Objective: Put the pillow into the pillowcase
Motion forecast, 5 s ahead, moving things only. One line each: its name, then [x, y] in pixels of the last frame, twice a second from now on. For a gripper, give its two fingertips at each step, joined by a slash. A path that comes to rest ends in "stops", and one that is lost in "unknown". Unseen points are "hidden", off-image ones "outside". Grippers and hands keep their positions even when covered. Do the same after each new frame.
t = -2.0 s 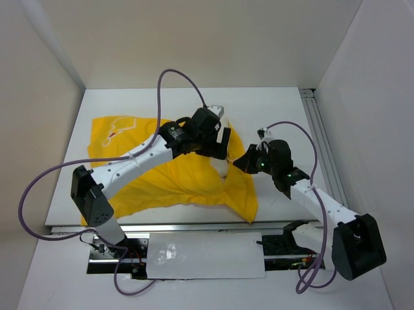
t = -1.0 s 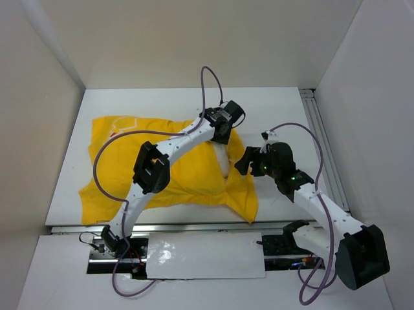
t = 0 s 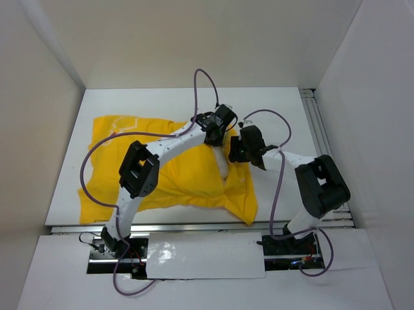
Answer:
yellow Pikachu pillowcase: [167, 167] [168, 167] [173, 168] [181, 176] [186, 177] [183, 173] [183, 171] [185, 172] [186, 173] [192, 177] [203, 186]
white pillow: [172, 163] [172, 165] [178, 167] [187, 177] [190, 178] [188, 174] [188, 171] [190, 173] [190, 175] [196, 178] [208, 182]
robot's left gripper: [213, 142]/[213, 142] [211, 147]/[211, 147] [217, 152]/[217, 152] [225, 160]/[225, 160] [223, 155]/[227, 156] [206, 136]/[226, 144] [200, 116]/[221, 122] [210, 115]/[228, 121] [210, 140]/[210, 140] [221, 145]/[221, 145] [227, 144]/[229, 145]
robot's right gripper: [229, 156]/[238, 156] [234, 142]/[234, 142] [238, 128]/[238, 128] [239, 120]/[239, 120] [243, 115]/[243, 115] [235, 102]/[235, 102] [235, 103]/[235, 103] [231, 107]/[231, 107] [236, 105]/[236, 105] [236, 97]/[236, 97] [225, 97]/[225, 97]

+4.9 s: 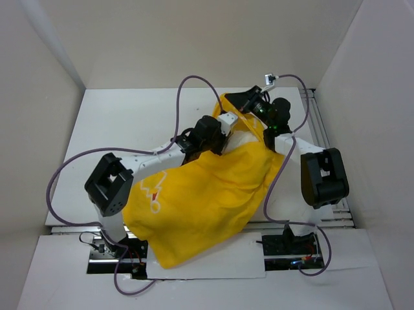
yellow Pikachu pillowcase: [202, 186] [203, 183] [202, 180] [203, 181] [203, 181] [207, 183] [210, 177] stops
white pillow: [208, 182] [209, 179] [207, 175] [208, 176] [208, 177] [211, 178] [214, 172] hidden hidden hidden hidden
robot's left gripper: [227, 145]/[227, 145] [206, 127]/[222, 134] [200, 121]/[216, 127] [208, 118]/[227, 123] [219, 125]/[219, 125] [232, 131]/[232, 131] [215, 116]/[233, 121] [209, 108]/[227, 113] [202, 136]/[218, 140] [206, 160]/[221, 165] [206, 158]/[220, 163]
robot's right gripper: [225, 94]/[225, 94] [228, 95]/[228, 95] [233, 95]/[233, 95] [231, 100]/[231, 100] [228, 96]/[228, 96] [223, 90]/[223, 90] [229, 89]/[229, 89] [231, 105]/[236, 106] [232, 104]/[239, 103] [231, 116]/[239, 111] [235, 115]/[239, 112]

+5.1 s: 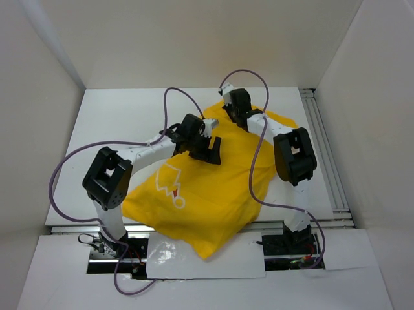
yellow Pikachu pillowcase: [212, 176] [207, 162] [187, 158] [192, 161] [193, 161] [193, 161] [193, 161] [198, 158] [205, 155] [209, 152] [209, 152]
robot's left gripper: [205, 158]/[219, 162] [192, 132]/[204, 132] [183, 121]/[195, 122] [179, 123]/[192, 124] [171, 138]/[188, 138] [167, 157]/[180, 156] [164, 157]/[176, 155] [162, 156]/[173, 154] [158, 147]/[171, 144] [122, 103]/[139, 95] [134, 117]/[149, 108]
robot's right gripper: [236, 114]/[236, 114] [232, 104]/[232, 104] [220, 95]/[220, 95] [221, 106]/[240, 104] [239, 133]/[255, 131] [220, 123]/[236, 120] [212, 119]/[226, 118] [217, 112]/[217, 112] [252, 103]/[262, 106] [268, 94]/[287, 99] [275, 86]/[294, 93]

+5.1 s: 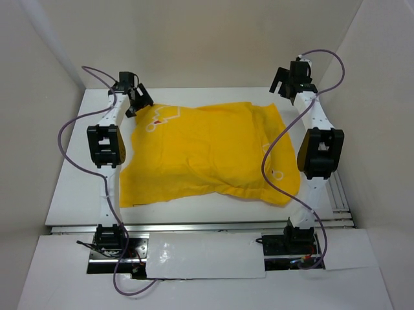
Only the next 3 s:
yellow Pikachu pillowcase: [209, 152] [209, 153] [208, 156] [206, 144] [202, 104] [202, 98] [203, 135]
robot's left gripper: [136, 115]/[151, 105] [154, 113]/[154, 113] [147, 111]/[147, 111] [136, 103]/[136, 103] [121, 45]/[121, 45] [102, 105]/[119, 97] [97, 154]/[114, 137]
robot's right gripper: [274, 90]/[293, 96] [268, 101]/[285, 108] [252, 110]/[263, 113] [260, 110]/[260, 110] [276, 44]/[276, 44] [297, 75]/[305, 78] [297, 126]/[315, 140]

